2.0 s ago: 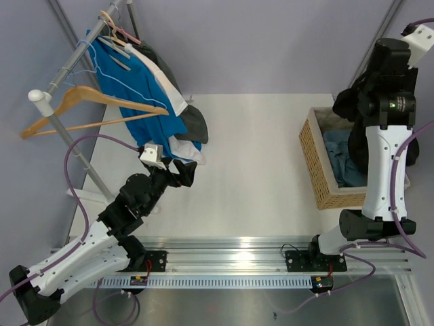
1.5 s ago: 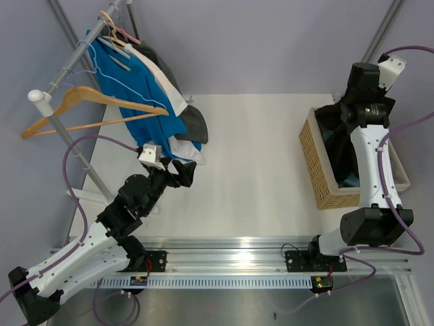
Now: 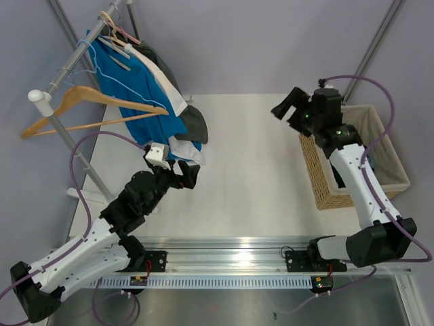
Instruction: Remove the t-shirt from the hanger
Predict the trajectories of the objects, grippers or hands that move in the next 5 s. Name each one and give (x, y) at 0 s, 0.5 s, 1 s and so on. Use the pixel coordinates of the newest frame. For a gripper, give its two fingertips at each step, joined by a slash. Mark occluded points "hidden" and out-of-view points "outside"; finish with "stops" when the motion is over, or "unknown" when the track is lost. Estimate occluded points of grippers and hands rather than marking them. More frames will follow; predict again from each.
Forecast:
blue t-shirt: (140, 101) (140, 101) (140, 101) (140, 101) (140, 101) (140, 101) (140, 103) (141, 103) (142, 103) (142, 107) (143, 109)
robot's left gripper: (176, 160)/(199, 165) (181, 119)/(208, 121) (146, 72)/(175, 63) (127, 72)/(153, 59) (121, 76)/(145, 63) (118, 86)/(142, 74) (121, 80)/(138, 73) (124, 76)/(141, 70) (131, 73)/(132, 72) (120, 62)/(120, 62) (122, 69)/(122, 69)
robot's right gripper: (274, 110)/(293, 122) (237, 148)/(253, 151) (234, 150)/(249, 153) (231, 152)/(246, 155) (228, 155)/(243, 158) (227, 156)/(242, 159) (226, 156)/(242, 158) (225, 156)/(241, 158) stops

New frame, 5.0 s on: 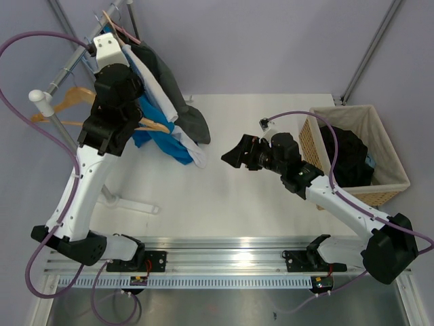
blue t-shirt: (143, 109) (149, 117) (162, 137) (192, 160) (206, 178) (217, 178) (227, 177) (237, 176) (243, 168) (243, 167) (238, 171)
cream plastic hanger: hidden (130, 74) (157, 102) (202, 143) (227, 164) (237, 161) (248, 158) (255, 153) (264, 146) (266, 145) (271, 143)
white t-shirt: (162, 105) (161, 100) (150, 96) stops
robot's left gripper: (123, 73)/(124, 73) (128, 96)/(129, 96) (157, 127)/(157, 127) (189, 160)/(190, 160) (211, 178)/(211, 178) (212, 171)/(220, 178) (208, 176)/(209, 177) (201, 177)/(203, 180) (192, 179)/(193, 179) (202, 178)/(204, 180) (162, 168)/(162, 168)
robot's right gripper: (223, 157)/(238, 158) (221, 159)/(237, 160) (221, 159)/(237, 159) (228, 150)/(243, 142) (228, 147)/(237, 145) (239, 149)/(239, 149) (247, 135)/(247, 135) (248, 134)/(248, 134) (260, 123)/(260, 123) (255, 127)/(255, 127) (272, 124)/(272, 124)

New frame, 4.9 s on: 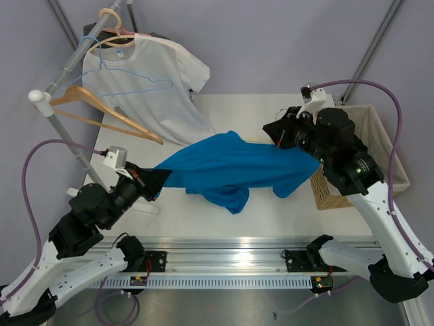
blue t-shirt: (239, 168) (234, 179) (243, 179) (248, 185) (248, 190) (249, 190) (250, 189) (246, 184) (232, 173) (228, 165) (250, 153)
cream plastic hanger: (271, 145) (269, 139) (258, 142) (253, 161) (251, 172) (249, 168) (247, 166) (235, 160) (204, 149) (190, 149) (187, 158)
robot's left gripper: (171, 168)/(171, 168) (154, 173)/(154, 173) (198, 168)/(198, 168) (201, 159)/(222, 166) (192, 140)/(210, 156) (217, 153)/(233, 165) (230, 164)/(230, 165) (213, 162)/(213, 162) (183, 158)/(183, 158) (173, 161)/(173, 161) (169, 169)/(170, 169)
robot's right gripper: (266, 126)/(266, 126) (280, 119)/(280, 119) (261, 113)/(261, 113) (249, 137)/(249, 137) (243, 144)/(243, 144) (245, 143)/(245, 143) (245, 144)/(245, 144) (241, 142)/(259, 136) (241, 155)/(258, 150) (226, 161)/(240, 158) (263, 131)/(263, 131)

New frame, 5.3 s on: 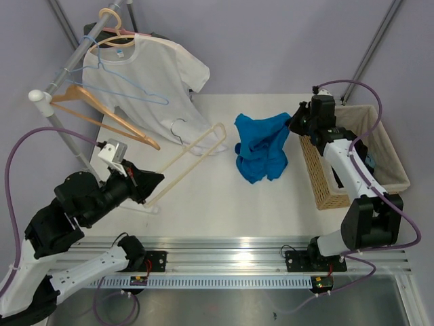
blue t-shirt: (262, 146) (268, 154) stops
cream plastic hanger: (185, 164) (164, 141) (153, 94) (129, 93) (107, 104) (104, 105) (103, 96) (95, 86) (91, 79) (92, 75) (94, 71)
robot's left gripper: (163, 175)/(164, 175) (147, 161)/(147, 161) (150, 105)/(151, 105) (122, 111)/(123, 111) (102, 122)/(102, 122) (102, 132)/(103, 132) (119, 99)/(120, 99) (109, 89)/(110, 89) (102, 93)/(103, 93) (111, 95)/(111, 95) (116, 96)/(116, 95)
robot's right gripper: (287, 123)/(287, 123) (259, 140)/(271, 146) (252, 141)/(267, 146) (249, 144)/(264, 148) (246, 146)/(260, 150) (244, 148)/(258, 153) (243, 150)/(258, 154) stops

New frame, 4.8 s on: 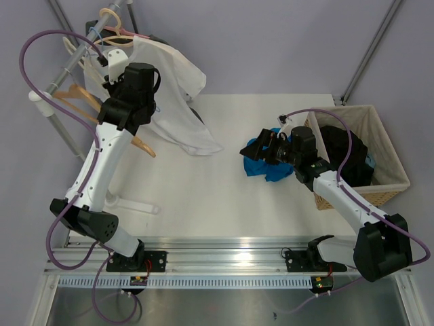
blue t-shirt: (269, 155) (269, 155) (269, 155) (269, 155) (270, 155) (271, 153) (274, 146) (329, 60) (370, 99) (352, 141) (349, 141)
cream plastic hanger: (94, 70) (96, 72) (100, 74) stops
robot's left gripper: (115, 96)/(115, 96) (119, 98)/(127, 94) (128, 91)/(159, 86) (187, 131)/(213, 139) (195, 161)/(217, 169) (194, 163)/(217, 172) (191, 160)/(213, 169) (189, 160)/(212, 169) (188, 160)/(210, 169) stops
robot's right gripper: (241, 152)/(256, 155) (241, 151)/(255, 153) (241, 150)/(256, 153) (248, 146)/(265, 150) (261, 151)/(280, 160) (266, 156)/(285, 163) (278, 149)/(278, 149) (339, 55)/(339, 55) (376, 86)/(376, 86) (348, 135)/(348, 135) (328, 140)/(330, 144)

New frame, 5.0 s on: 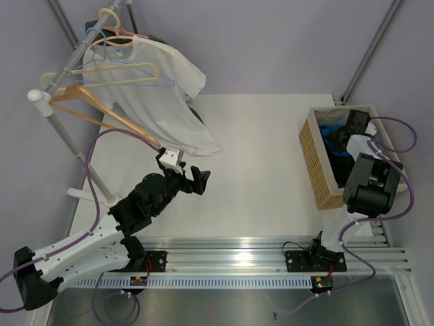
cream plastic hanger: (100, 77) (98, 78) (98, 77) (99, 77) (97, 76) (95, 76) (92, 75) (88, 76) (91, 75) (98, 75) (102, 75)
robot's left gripper: (187, 163)/(209, 171) (187, 163)/(210, 171) (193, 163)/(216, 170) (189, 97)/(219, 95) (181, 63)/(207, 56) (155, 59)/(178, 48) (147, 60)/(169, 49) (146, 63)/(167, 53) (135, 68)/(155, 57) (127, 64)/(149, 52) (137, 54)/(159, 43)
robot's right gripper: (328, 139)/(330, 144) (333, 116)/(345, 136) (266, 132)/(282, 142) (234, 153)/(252, 155) (234, 152)/(254, 153) (227, 155)/(247, 156) (226, 155)/(245, 156) stops

